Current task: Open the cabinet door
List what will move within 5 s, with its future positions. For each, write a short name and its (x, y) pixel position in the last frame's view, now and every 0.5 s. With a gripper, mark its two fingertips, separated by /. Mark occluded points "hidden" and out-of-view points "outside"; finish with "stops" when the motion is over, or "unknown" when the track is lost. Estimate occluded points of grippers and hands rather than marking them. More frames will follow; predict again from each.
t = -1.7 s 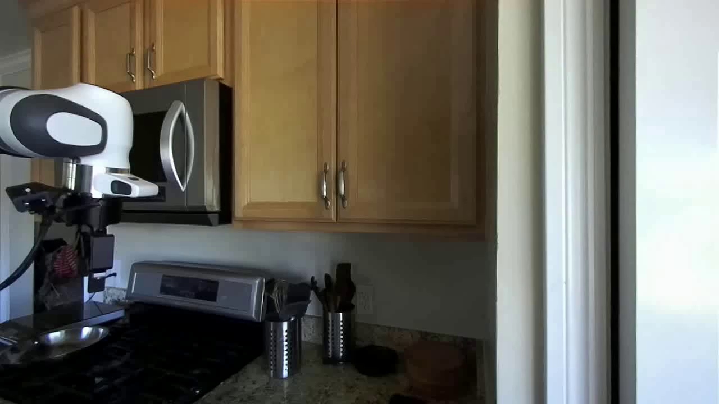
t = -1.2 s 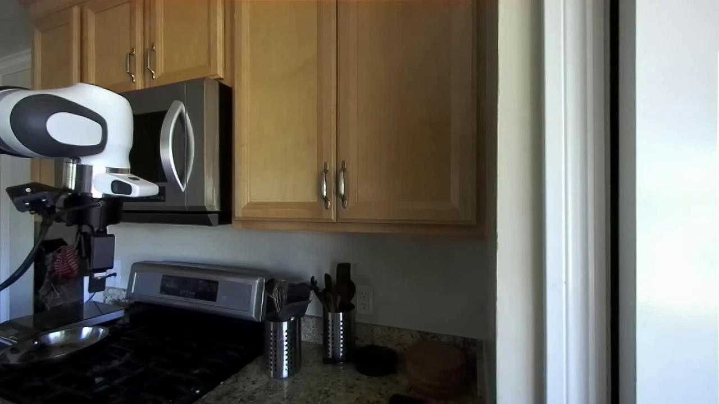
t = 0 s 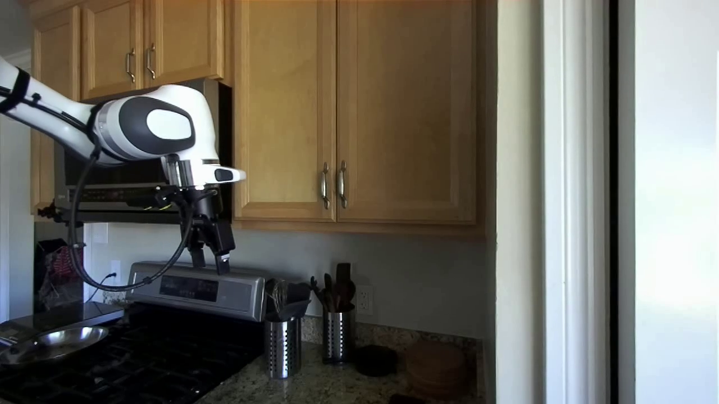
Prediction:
gripper: (223, 272)/(200, 267) (231, 270)/(208, 266) (241, 272)/(221, 266) (283, 270)/(265, 263) (305, 259)/(286, 254) (309, 257)/(289, 252) (341, 235)/(317, 229) (346, 208)/(322, 200) (351, 185)/(325, 178) (348, 179)/(332, 177) (347, 182)/(341, 182)

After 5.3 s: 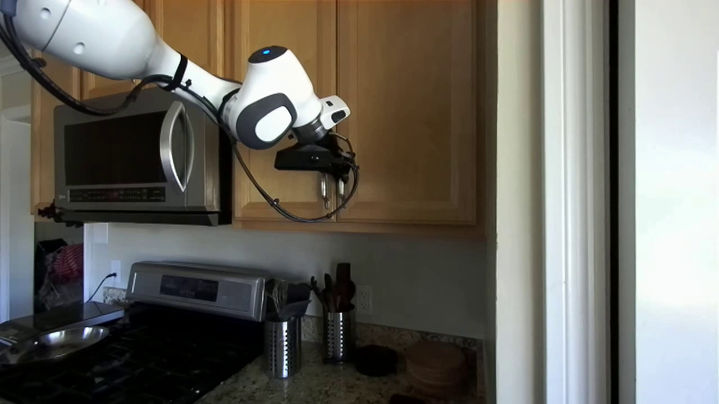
gripper: (347, 182)/(341, 182) (348, 183)/(342, 183) (347, 183)/(342, 183) (346, 182)/(341, 182) (343, 181)/(338, 181) (342, 180)/(337, 179) (343, 179)/(338, 178) (368, 176)/(357, 174) (392, 177)/(364, 173) (410, 176)/(373, 188) (407, 175)/(371, 188)

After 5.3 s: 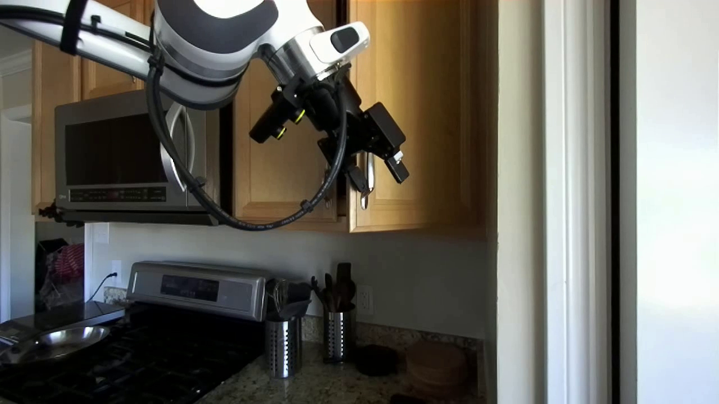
wooden cabinet door with metal handle: (413, 113) (411, 113) (411, 113) (414, 114) (421, 114) (426, 114) (428, 114) (428, 114) (437, 115) (463, 117) (484, 118)
gripper: (404, 180)/(368, 190) (396, 195)/(363, 193) (395, 201)/(364, 194) (395, 192)/(363, 186) (375, 159)/(337, 156) (343, 146)/(307, 145) (336, 164)/(321, 163) (354, 154)/(352, 154) (392, 158)/(389, 159) (432, 167)/(429, 168) (379, 197)/(375, 198)

